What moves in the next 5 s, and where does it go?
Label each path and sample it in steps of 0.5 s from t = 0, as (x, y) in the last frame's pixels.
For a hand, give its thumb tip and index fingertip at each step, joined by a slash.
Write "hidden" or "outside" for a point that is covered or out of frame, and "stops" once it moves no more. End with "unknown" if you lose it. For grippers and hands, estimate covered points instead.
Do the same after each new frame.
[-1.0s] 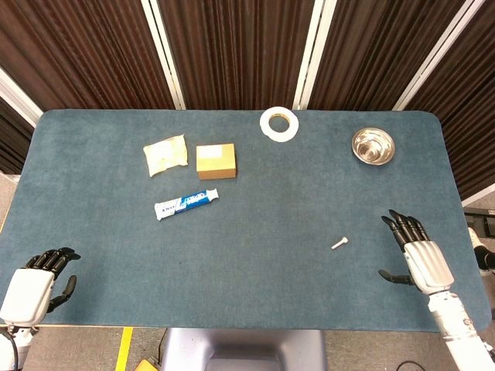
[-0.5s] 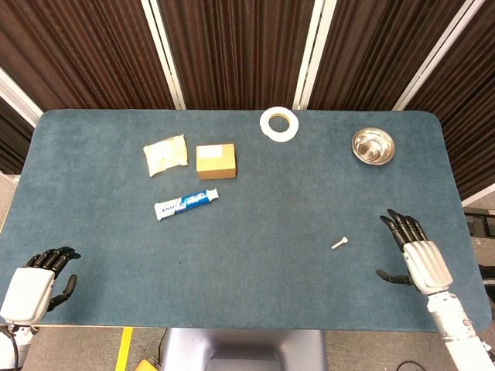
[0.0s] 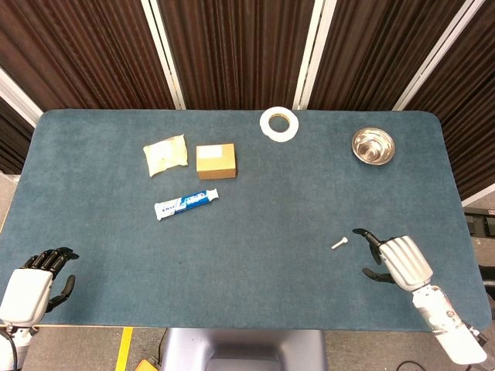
right robot hand: (364, 270)/(353, 230) (346, 261)/(339, 246) (343, 260)/(335, 244) (341, 257)/(334, 242) (339, 255)/(332, 240) (337, 252)/(332, 241) (336, 250)/(333, 243) (336, 249)/(334, 243) (335, 247)/(334, 242) stops

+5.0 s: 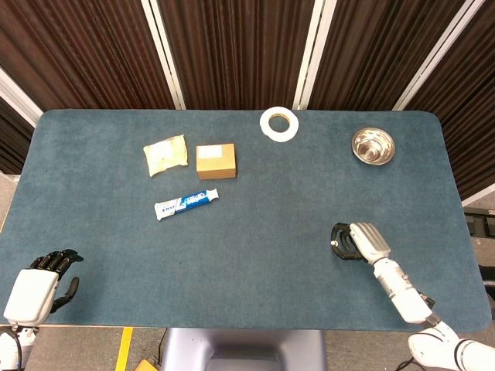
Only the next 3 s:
right robot hand: (333, 245)/(333, 240) (330, 246)/(331, 241) (329, 249)/(330, 244) (332, 251)/(332, 245) (337, 249)/(333, 240) (350, 252)/(346, 207) (384, 256)/(389, 217)

